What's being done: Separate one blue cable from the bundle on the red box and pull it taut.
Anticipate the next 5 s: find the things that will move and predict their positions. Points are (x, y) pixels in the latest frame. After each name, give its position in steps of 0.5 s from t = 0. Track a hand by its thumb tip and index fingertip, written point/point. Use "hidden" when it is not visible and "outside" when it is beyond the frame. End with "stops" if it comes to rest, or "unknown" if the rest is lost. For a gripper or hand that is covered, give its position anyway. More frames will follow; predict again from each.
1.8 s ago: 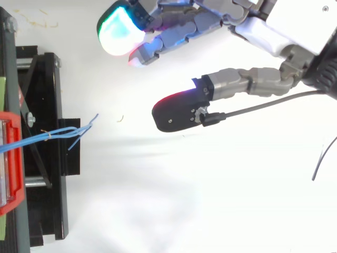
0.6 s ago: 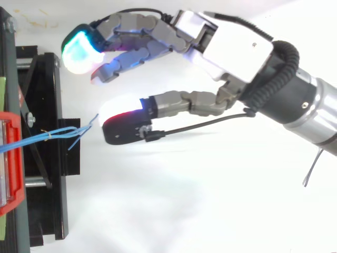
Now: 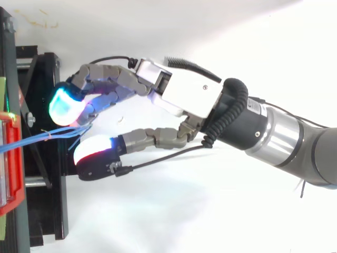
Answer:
blue cable: (50, 135) (56, 147) (47, 145) (56, 138) (65, 132) (63, 124) (59, 117) (56, 111) (57, 123) (61, 131) (74, 126)
bundle of blue cables: (47, 137) (46, 146) (42, 142) (43, 142) (45, 142) (45, 138) (45, 134) (45, 130) (46, 133) stops
robot hand: (75, 157)/(63, 124) (72, 168)/(66, 152) (57, 177)/(56, 167) (54, 174)/(56, 165) (50, 170)/(55, 163) (51, 155)/(58, 152) (53, 137)/(62, 138) (55, 123)/(65, 128) (53, 130)/(67, 137) (54, 140)/(68, 144) (55, 142)/(67, 140)

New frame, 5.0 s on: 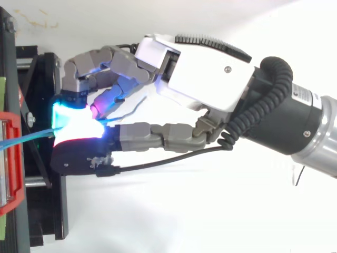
blue cable: (74, 126) (75, 128) (77, 129) (78, 129) (77, 129) (83, 130) (87, 139) (90, 147) (92, 149) (92, 151) (92, 153)
bundle of blue cables: (46, 133) (46, 134) (46, 134) (46, 133) (46, 133) (46, 134) (46, 134) (46, 135) (47, 140) stops
robot hand: (55, 142)/(67, 140) (59, 142)/(72, 141) (62, 144)/(75, 142) (60, 140)/(75, 142) (59, 135)/(75, 142) (60, 137)/(75, 141) (68, 142)/(85, 151) (74, 149)/(91, 159) (83, 150)/(99, 161) (88, 153)/(102, 163) (88, 155)/(102, 166)

